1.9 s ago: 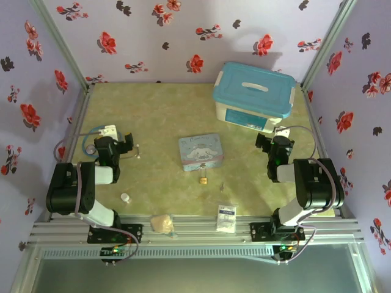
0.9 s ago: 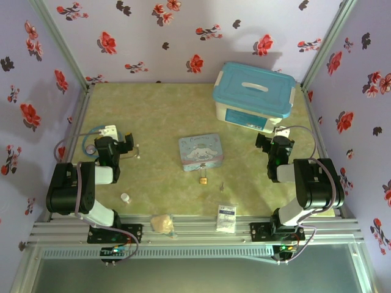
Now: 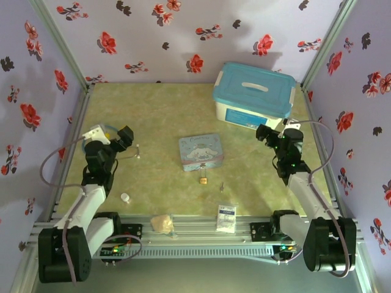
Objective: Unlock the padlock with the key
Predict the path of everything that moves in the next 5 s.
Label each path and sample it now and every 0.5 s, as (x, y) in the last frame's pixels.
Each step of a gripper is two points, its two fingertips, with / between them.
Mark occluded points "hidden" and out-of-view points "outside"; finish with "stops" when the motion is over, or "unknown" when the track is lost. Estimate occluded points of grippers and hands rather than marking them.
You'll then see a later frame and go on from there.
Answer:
small metal key: (222, 187) (222, 187) hidden hidden hidden hidden (217, 178) (212, 175) (210, 174) (207, 168) (202, 161)
robot's left gripper: (109, 134)/(127, 126) (154, 153)/(169, 149) (179, 168)/(192, 167) (181, 170)/(194, 170) (182, 169)/(196, 168) (182, 169)/(196, 168) (187, 165)/(198, 166) (201, 166)/(208, 168) (207, 167)/(209, 167) (208, 161)/(208, 161) (200, 150)/(200, 150)
robot's right gripper: (264, 126)/(283, 133) (236, 144)/(253, 149) (227, 169)/(242, 171) (219, 190)/(230, 190) (222, 189)/(228, 189) (225, 188)/(225, 188) (222, 182)/(222, 182) (211, 177)/(211, 177) (210, 176)/(210, 176) (205, 168)/(216, 164) (202, 157)/(204, 156)

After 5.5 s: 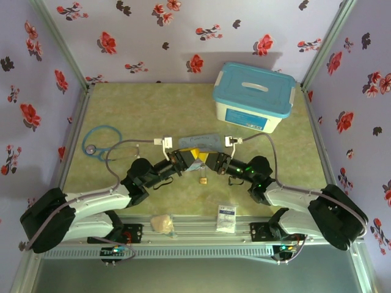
small metal key: (198, 154) (198, 154) (198, 154) (197, 154) (197, 154) (203, 157) (220, 165) (226, 168) (229, 169) (229, 170) (224, 175)
robot's left gripper: (199, 150)/(199, 150) (199, 149)/(199, 149) (199, 149)/(199, 149) (198, 149)/(198, 149) (198, 150)/(198, 150) (187, 148)/(196, 149) (191, 164)/(206, 163) (198, 174)/(210, 174) (201, 176)/(209, 177) (204, 177)/(206, 177) (207, 173)/(208, 173)
robot's right gripper: (200, 155)/(200, 154) (200, 155)/(200, 155) (200, 156)/(200, 156) (199, 156)/(199, 156) (199, 157)/(199, 156) (204, 158)/(204, 158) (225, 164)/(225, 164) (230, 168)/(230, 168) (232, 170)/(232, 170) (232, 172)/(232, 172) (227, 176)/(227, 176)

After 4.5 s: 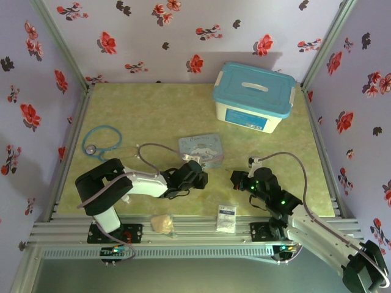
cartoon tin box: (201, 152) (201, 150) (197, 144) (194, 141) stops
brass padlock: hidden (204, 170) (203, 165) (202, 161) (202, 160) stops
small metal key: (229, 170) (224, 175) (218, 174) (215, 172) (212, 170) (212, 169) (212, 170) (211, 169) stops
robot's left gripper: (204, 177)/(206, 177) (207, 173)/(208, 173) (206, 165)/(207, 164) (206, 164)/(207, 163) (206, 161)/(207, 160) stops
robot's right gripper: (232, 172)/(232, 172) (227, 177)/(227, 177) (221, 175)/(221, 175) (218, 173)/(218, 173) (214, 171)/(214, 171) (213, 170)/(213, 170) (215, 173)/(215, 173) (213, 171)/(213, 171) (213, 171)/(213, 171) (214, 169)/(214, 169) (216, 167)/(216, 167)

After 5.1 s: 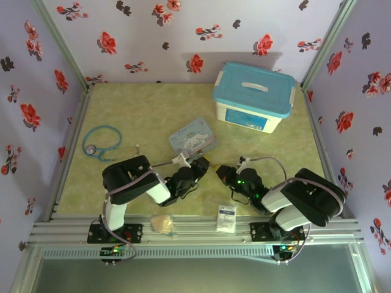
cartoon tin box: (194, 138) (193, 138) (193, 140) (194, 139) (198, 140) (201, 142) (203, 144) stops
brass padlock: (204, 157) (202, 157) (200, 157) (200, 155) (204, 155) (206, 158) (206, 163) (208, 168) stops
small metal key: (213, 166) (211, 166) (209, 166) (208, 164) (213, 165) (222, 167) (224, 171) (222, 170) (217, 165) (214, 164) (210, 162)
robot's left gripper: (208, 160)/(208, 159) (206, 159)/(207, 158) (204, 160)/(205, 159) (204, 158)/(205, 156) (210, 157)/(211, 155) (213, 161)/(214, 160) (211, 168)/(212, 167) (203, 163)/(209, 160) (212, 157)/(217, 158) (216, 159)/(216, 159) (209, 153)/(209, 153)
robot's right gripper: (216, 168)/(216, 168) (214, 167)/(214, 167) (211, 167)/(211, 168) (209, 168)/(209, 168) (210, 169)/(210, 169) (225, 168)/(225, 168) (226, 175)/(226, 175) (223, 175)/(223, 175) (216, 165)/(216, 165) (214, 167)/(214, 167) (213, 161)/(218, 163)

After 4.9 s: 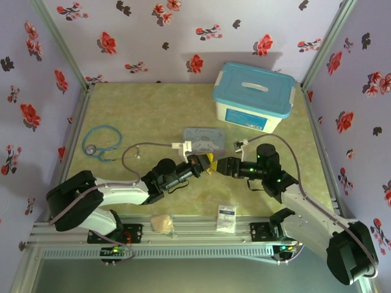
small metal key: (211, 164) (204, 154) (205, 148) (205, 146) (208, 148) (217, 156) (222, 163) (224, 167) (225, 170) (227, 172) (227, 174)
robot's left gripper: (212, 155)/(212, 155) (206, 146)/(206, 146) (205, 143)/(205, 143) (205, 141)/(205, 141) (205, 143)/(206, 142) (188, 155)/(202, 150) (194, 171)/(205, 168) (201, 169)/(212, 167) (207, 165)/(214, 164) (211, 165)/(214, 164) (214, 165)/(216, 165)
robot's right gripper: (212, 165)/(218, 167) (205, 155)/(207, 157) (206, 148)/(207, 149) (206, 146)/(206, 146) (209, 149)/(209, 149) (222, 157)/(222, 157) (226, 165)/(226, 165) (228, 168)/(228, 168) (229, 169)/(229, 169) (230, 172)/(230, 172) (230, 174)/(230, 174)

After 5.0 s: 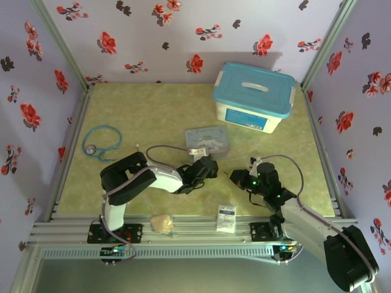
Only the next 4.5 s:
brass padlock: hidden (211, 162) (210, 158) (210, 157) (210, 155) (210, 152) (211, 151) (212, 150) (214, 152) (215, 155)
small metal key: (227, 174) (224, 175) (223, 171) (222, 169) (220, 168) (222, 164) (223, 162) (224, 162) (227, 165) (230, 169)
robot's left gripper: (214, 165)/(215, 165) (215, 165)/(217, 165) (215, 161)/(216, 161) (215, 160)/(217, 159) (215, 158)/(216, 157) (215, 155)/(216, 154) (216, 152)/(217, 151) (216, 152)/(217, 151) (222, 157)/(223, 156) (219, 156)/(220, 155)
robot's right gripper: (230, 174)/(230, 174) (227, 175)/(227, 175) (226, 171)/(226, 171) (224, 170)/(224, 170) (223, 168)/(223, 168) (224, 163)/(224, 163) (225, 159)/(225, 159) (226, 161)/(226, 161) (231, 163)/(231, 164) (235, 169)/(235, 169)

